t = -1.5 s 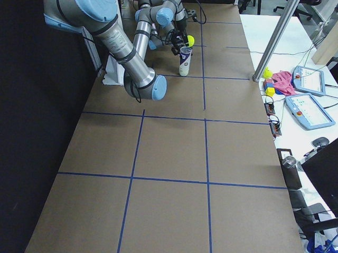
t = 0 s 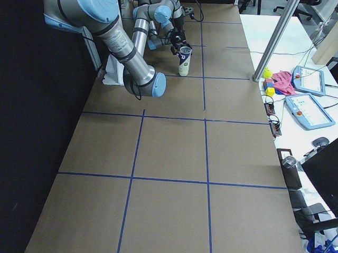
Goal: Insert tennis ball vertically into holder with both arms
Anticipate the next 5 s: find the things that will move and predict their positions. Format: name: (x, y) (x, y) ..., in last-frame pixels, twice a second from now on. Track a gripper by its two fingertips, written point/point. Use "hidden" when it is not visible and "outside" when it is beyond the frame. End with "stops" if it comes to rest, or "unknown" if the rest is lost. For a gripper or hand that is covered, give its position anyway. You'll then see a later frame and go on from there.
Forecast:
robot's left gripper: (192, 55)/(183, 58) (192, 52)/(182, 55) (193, 45)/(182, 47) (199, 36)/(188, 40) (202, 24)/(191, 30) (207, 21)/(197, 28) (212, 17)/(204, 24) (215, 5)/(207, 12) outside outside outside
robot's right gripper: (182, 36)/(185, 44) (188, 32)/(191, 41) (194, 31)/(198, 41) (204, 42)/(210, 51) (217, 62)/(227, 71) (222, 91)/(235, 101) (209, 126)/(220, 140) (184, 153)/(191, 170) (174, 166)/(179, 184) stops

